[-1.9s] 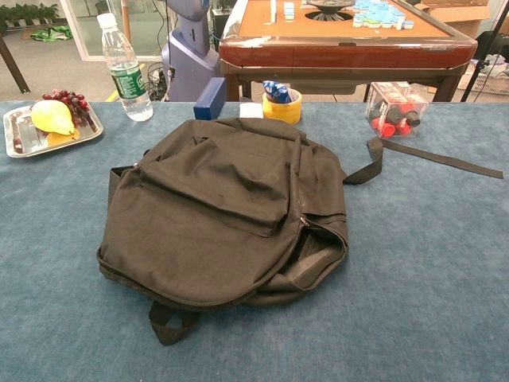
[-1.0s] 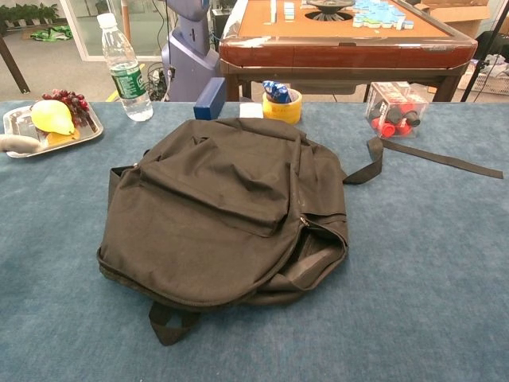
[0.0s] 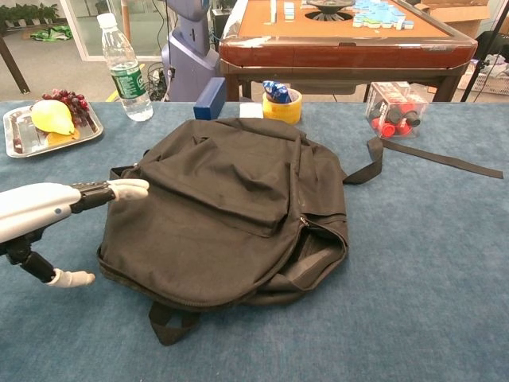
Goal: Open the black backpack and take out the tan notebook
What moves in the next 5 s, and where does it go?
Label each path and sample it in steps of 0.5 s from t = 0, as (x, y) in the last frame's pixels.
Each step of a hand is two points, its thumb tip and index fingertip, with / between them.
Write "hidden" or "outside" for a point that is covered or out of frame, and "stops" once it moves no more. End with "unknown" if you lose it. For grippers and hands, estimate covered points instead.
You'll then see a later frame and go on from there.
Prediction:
black backpack: (227, 213) (228, 213) (230, 212) (229, 209) (226, 199) (226, 188) (228, 193) (227, 197) stops
left robot hand: (95, 278)/(148, 193) (127, 255)/(172, 169) (146, 236)/(194, 182) (173, 192)/(185, 187) (192, 123)/(199, 111) (219, 94)/(223, 86) (240, 103)/(245, 95) (235, 110)/(240, 102) (225, 110)/(231, 102) (217, 108)/(222, 101) (210, 107)/(216, 100)
right robot hand: outside outside outside outside outside outside outside (457, 201)/(387, 112) (382, 220)/(316, 144) (311, 236)/(255, 172) (269, 247)/(220, 192)

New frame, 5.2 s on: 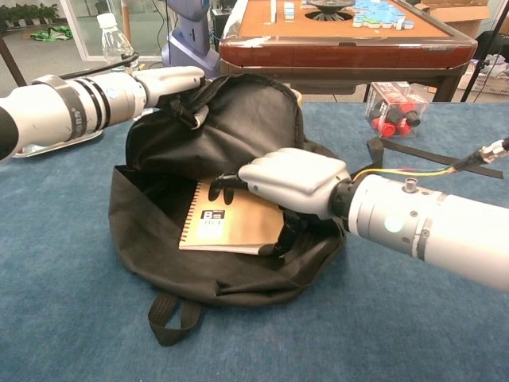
tan spiral notebook: (237, 208) (237, 208) (237, 208) (236, 208) (231, 204) (229, 195) (230, 190) (227, 185) (223, 185) (253, 160) (374, 64)
left robot hand: (208, 107)/(213, 100) (204, 109)/(210, 103) (201, 114)/(208, 107) (201, 115)/(208, 109) (197, 115)/(204, 108) (196, 114)/(202, 108) (194, 113)/(200, 106) (193, 113)/(200, 106) (189, 114)/(196, 107) (184, 116)/(190, 109) (178, 119)/(185, 111)
right robot hand: (258, 251)/(212, 199) (253, 254)/(211, 206) (246, 259)/(208, 211) (241, 257)/(207, 213) (232, 251)/(205, 213) (227, 227)/(211, 210) (229, 210)/(223, 201) (225, 201)/(220, 193) (222, 187)/(216, 177) (271, 127)/(264, 112) (461, 0)/(449, 0)

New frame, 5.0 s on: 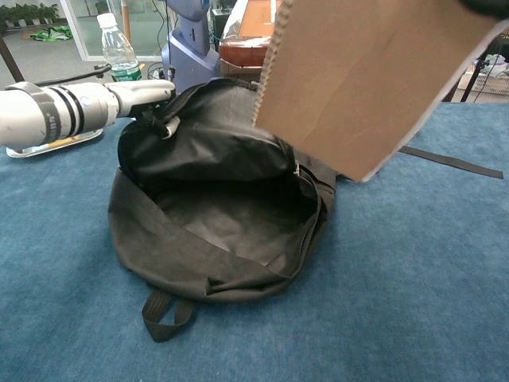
black backpack: (218, 194) (223, 202) (223, 204) (223, 205) (223, 205) (222, 205) (221, 211) stops
tan spiral notebook: (374, 64) (433, 23) (450, 16) (474, 9) (488, 6) (482, 12) (444, 32) (391, 62) (325, 131) (310, 178) (298, 226)
left robot hand: (178, 119)/(185, 111) (170, 138)/(190, 100) (141, 145)/(173, 94) (143, 133)/(164, 99) (195, 111)/(181, 126) (161, 108)/(154, 137) (118, 108)/(120, 128) (86, 109)/(100, 85) (73, 114)/(88, 87) (66, 122)/(83, 83) (49, 135)/(72, 83)
right robot hand: (461, 0)/(449, 0) outside outside outside outside outside outside (424, 17)/(414, 14) (325, 93)/(312, 62) (353, 87)/(323, 20) (422, 45)/(400, 2)

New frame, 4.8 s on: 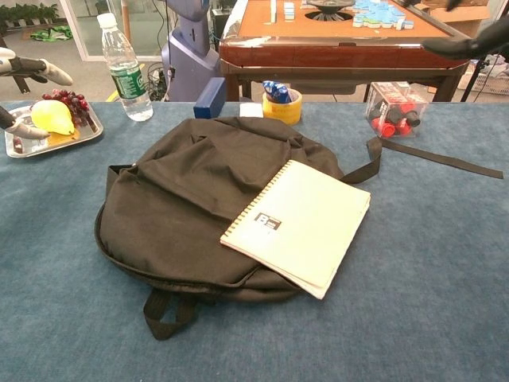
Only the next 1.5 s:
robot's left hand: (54, 104) outside outside unknown
robot's right hand: (423, 19) outside outside unknown

